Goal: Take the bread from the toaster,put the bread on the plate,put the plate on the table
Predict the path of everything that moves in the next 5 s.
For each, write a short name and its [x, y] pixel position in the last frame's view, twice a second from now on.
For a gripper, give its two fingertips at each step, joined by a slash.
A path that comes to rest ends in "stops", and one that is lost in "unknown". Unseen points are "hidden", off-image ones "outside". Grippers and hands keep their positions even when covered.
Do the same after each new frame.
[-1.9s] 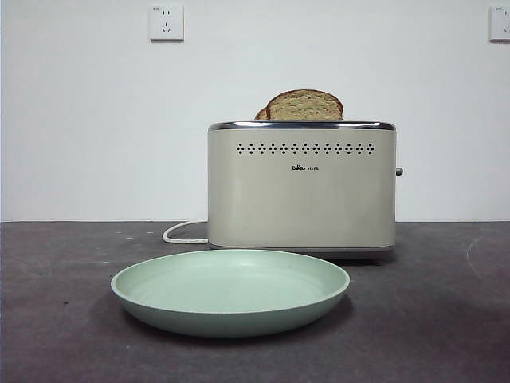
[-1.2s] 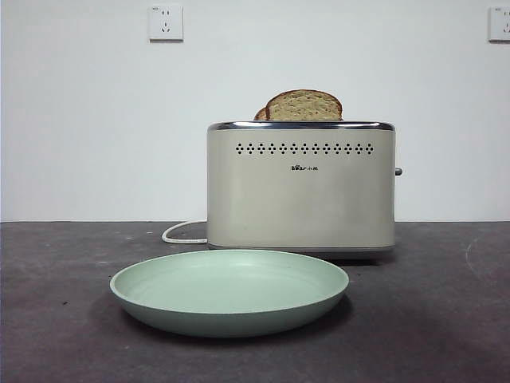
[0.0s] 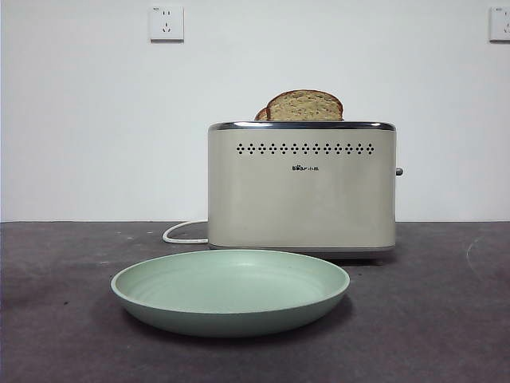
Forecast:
slice of bread: [304, 139] [304, 139] [304, 139] [304, 139] [304, 139] [304, 139] [304, 139] [304, 139] [301, 138] [289, 83] [247, 11]
left gripper: outside outside outside outside [231, 2]/[191, 35] [263, 29]/[223, 57] [303, 73]/[260, 92] [310, 105]/[270, 112] [294, 112]/[281, 111] [274, 54]/[268, 53] outside

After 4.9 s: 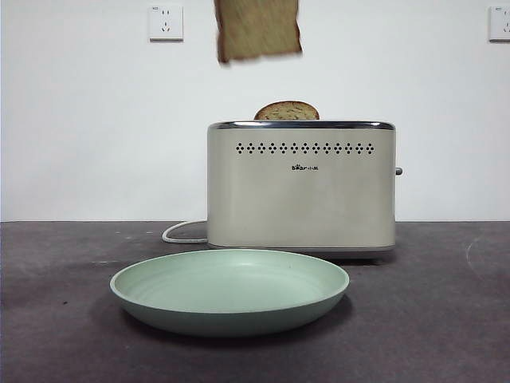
slice of bread: [257, 14] [206, 0] hidden [5, 10] [8, 19] [11, 21] [12, 21] [21, 18] [54, 52] [96, 130] [102, 171]
pale green plate: [230, 292] [230, 292] [230, 292] [230, 292] [230, 292] [230, 292] [226, 291] [166, 236] [118, 196] [115, 187] [118, 187]
left gripper: outside outside outside outside outside outside outside outside outside [100, 62]/[81, 70] [119, 107]/[74, 127]
right gripper: outside outside outside outside [335, 107]/[403, 174] [312, 196]/[389, 243] [292, 255]/[346, 278] [266, 223]/[291, 232] [245, 186]/[254, 188] [240, 172]/[249, 174] [244, 165]/[254, 168]

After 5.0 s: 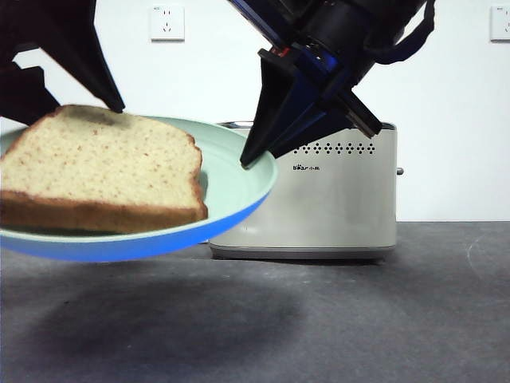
slice of bread: [102, 171] [109, 170] [177, 192] [293, 220] [315, 270] [319, 282] [323, 286] stops
pale green plate: [118, 188] [121, 182] [189, 199] [304, 224] [324, 273] [326, 287] [329, 292] stops
left gripper: [122, 109]/[76, 129] [62, 49]/[14, 79] outside outside outside outside outside outside outside outside outside
right gripper: [244, 165]/[253, 168] [248, 170]/[258, 171] [299, 183]/[308, 184] [393, 204]/[401, 204] [409, 253]/[418, 253] [398, 258]/[436, 268] [402, 204]/[461, 227] [450, 16]/[492, 51] outside outside outside

